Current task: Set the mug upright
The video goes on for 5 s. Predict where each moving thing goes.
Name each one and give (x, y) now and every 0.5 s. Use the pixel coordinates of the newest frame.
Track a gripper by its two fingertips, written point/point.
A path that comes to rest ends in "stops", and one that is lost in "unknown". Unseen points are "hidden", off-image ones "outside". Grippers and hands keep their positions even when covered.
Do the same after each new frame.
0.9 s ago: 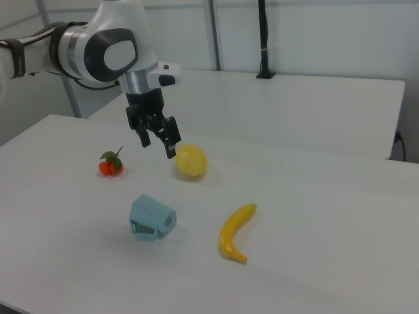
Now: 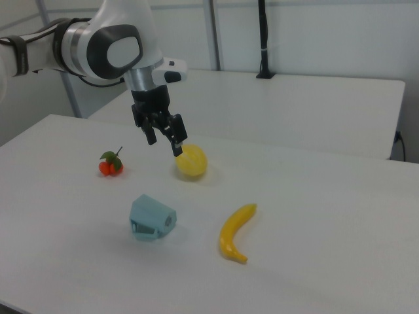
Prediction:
light blue mug: (152, 217) (152, 217) (152, 217) (151, 217) (149, 216) (147, 214) (150, 205) (158, 191) (159, 192) (158, 196) (159, 195)
gripper: (178, 155)/(155, 144) (177, 155)/(152, 146) (158, 164)/(132, 159) (149, 186)/(126, 187) (152, 200)/(134, 205) (159, 206)/(148, 211) (158, 199)/(156, 200) (172, 188)/(170, 188) (170, 189)/(168, 189) (169, 190)/(168, 189) (176, 192)/(160, 184)

